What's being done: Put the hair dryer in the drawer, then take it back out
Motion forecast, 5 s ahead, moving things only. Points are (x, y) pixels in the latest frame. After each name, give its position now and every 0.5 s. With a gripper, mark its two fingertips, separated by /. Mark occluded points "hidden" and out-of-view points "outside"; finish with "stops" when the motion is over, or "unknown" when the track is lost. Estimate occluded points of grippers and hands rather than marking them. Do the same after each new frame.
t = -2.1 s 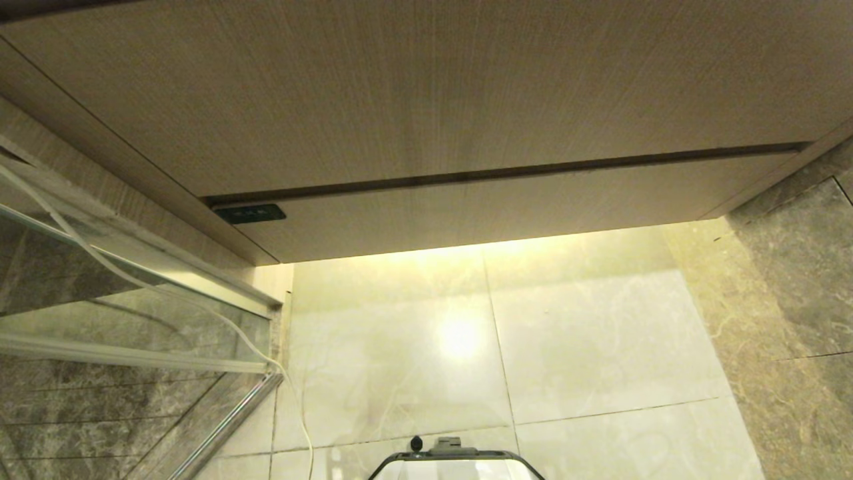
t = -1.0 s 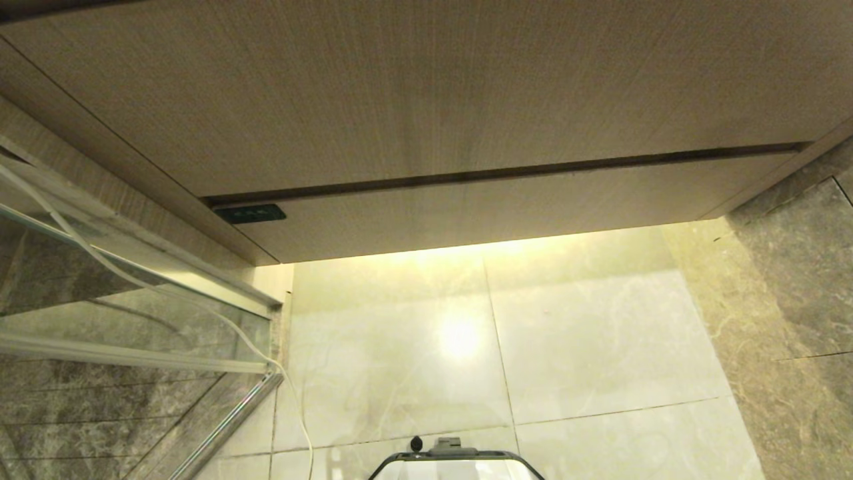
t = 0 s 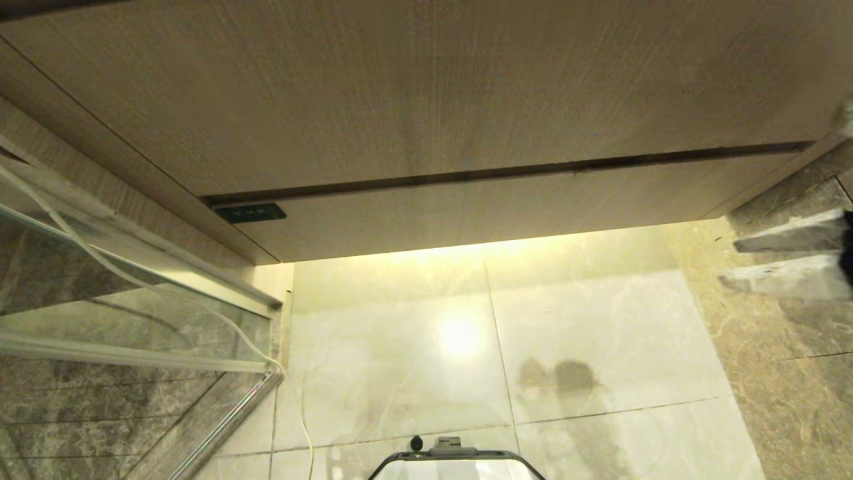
light wooden drawer: (496, 209) (496, 209) (496, 209) (496, 209) (496, 209) (496, 212) (497, 217) (498, 222) (501, 241) (502, 249) (504, 255)
robot's right gripper: (727, 287)/(739, 250) (612, 264)/(629, 209) (608, 263)/(615, 198) (585, 235)/(596, 172) (566, 222)/(580, 163) (561, 223)/(577, 167) (559, 240)/(578, 194) (557, 241)/(582, 201) (563, 263)/(587, 226) (583, 287)/(608, 249) (645, 289)/(674, 246)

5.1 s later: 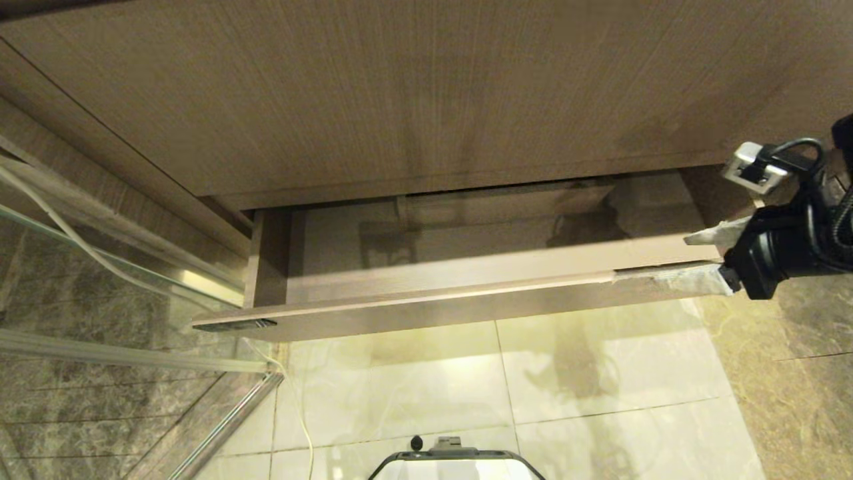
light wooden drawer: (504, 256) (507, 267) (512, 286) (517, 310) (518, 317) (518, 317) (544, 323) (580, 335) (594, 345) (552, 333) (457, 325)
robot's right gripper: (653, 288)/(684, 244) (735, 265)/(768, 242) outside outside outside stops

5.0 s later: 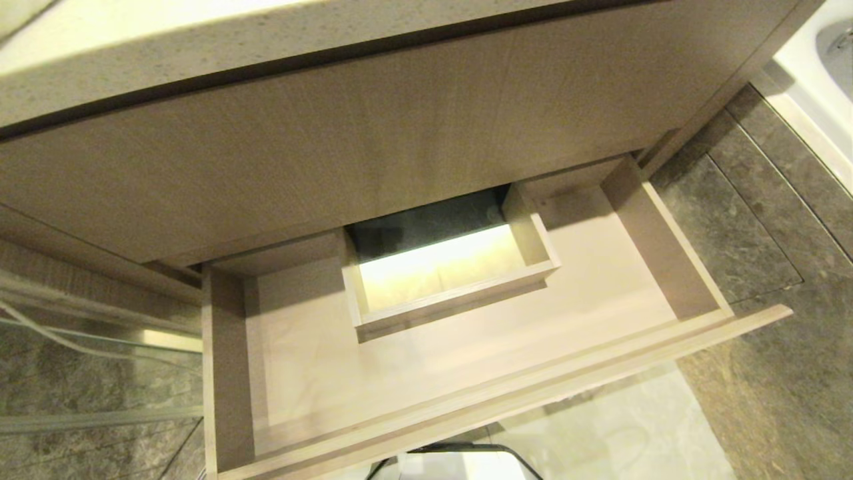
light wooden drawer: (457, 325) (444, 326) (446, 328) (449, 330) (450, 336) (450, 342) (452, 365) (453, 389) (453, 403) stops
white hair dryer: hidden hidden hidden (657, 5) (629, 12) (602, 18) (614, 47) (629, 77) (638, 95) stops
robot's right gripper: outside outside outside outside outside outside outside outside outside (752, 368)/(754, 367) outside

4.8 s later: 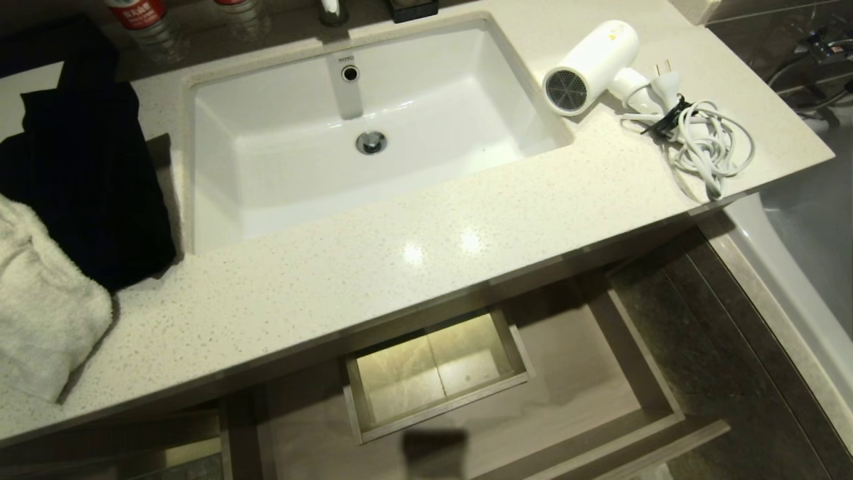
light wooden drawer: (453, 403) (453, 403) (453, 403) (453, 403) (453, 403) (453, 403) (453, 403) (453, 403) (453, 403) (452, 388) (451, 366)
white hair dryer: (638, 95) (638, 95) (638, 95) (638, 95) (638, 95) (637, 94) (632, 93) (635, 96) (666, 89) (694, 85) (732, 112)
robot's right gripper: outside outside (764, 206)/(803, 172) (723, 160)/(762, 113) (683, 138)/(722, 91) (632, 139)/(668, 96) (625, 143)/(645, 118) (638, 135)/(655, 114) (683, 119)/(704, 96) (721, 122)/(744, 95) (784, 148)/(809, 115)

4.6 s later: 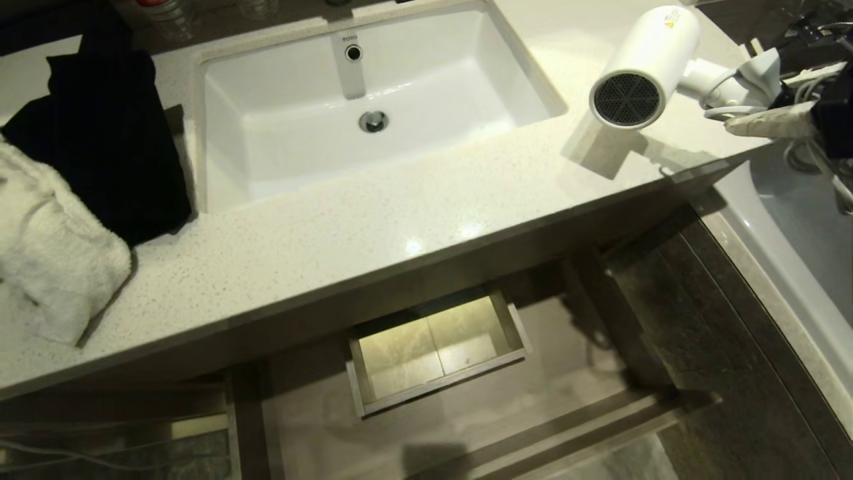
light wooden drawer: (452, 384) (451, 362) (450, 340) (450, 327) (448, 325) (447, 323) (442, 316) (440, 309) stops
white hair dryer: (700, 84) (740, 119) (777, 154) (784, 184) (786, 210) (789, 235) (784, 239) (760, 230) (724, 215) (675, 210) (626, 204)
robot's right gripper: (730, 124)/(754, 97) (803, 160)/(830, 125) outside outside outside outside outside (842, 281)/outside (755, 238)/(782, 224) (642, 221)/(666, 218) (579, 208)/(601, 203)

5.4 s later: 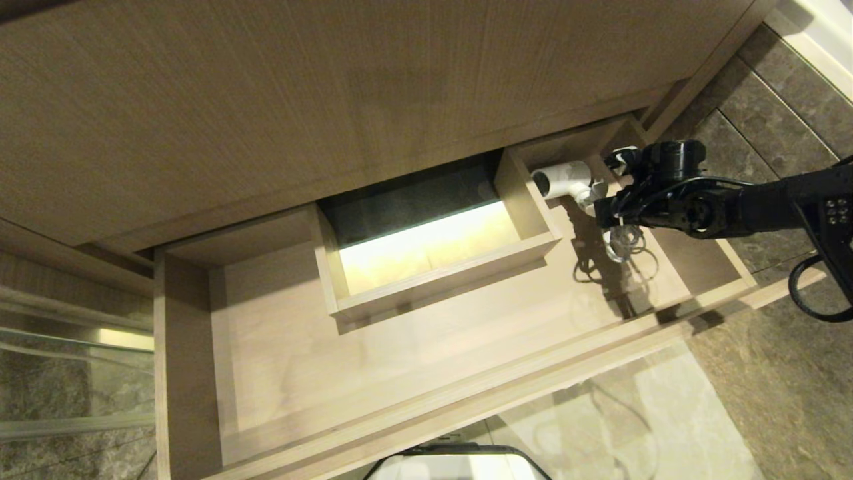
light wooden drawer: (440, 309) (440, 309) (440, 309) (440, 309) (440, 309) (433, 281) (412, 204) (409, 195) stops
robot's right gripper: (588, 209)/(611, 203) (616, 208)/(660, 199) (699, 250)/(720, 246) (770, 437)/(772, 436) (721, 385)/(723, 384) (689, 279)/(691, 279) (689, 177)/(691, 177) (717, 249)/(719, 249) (831, 288)/(834, 287) outside outside

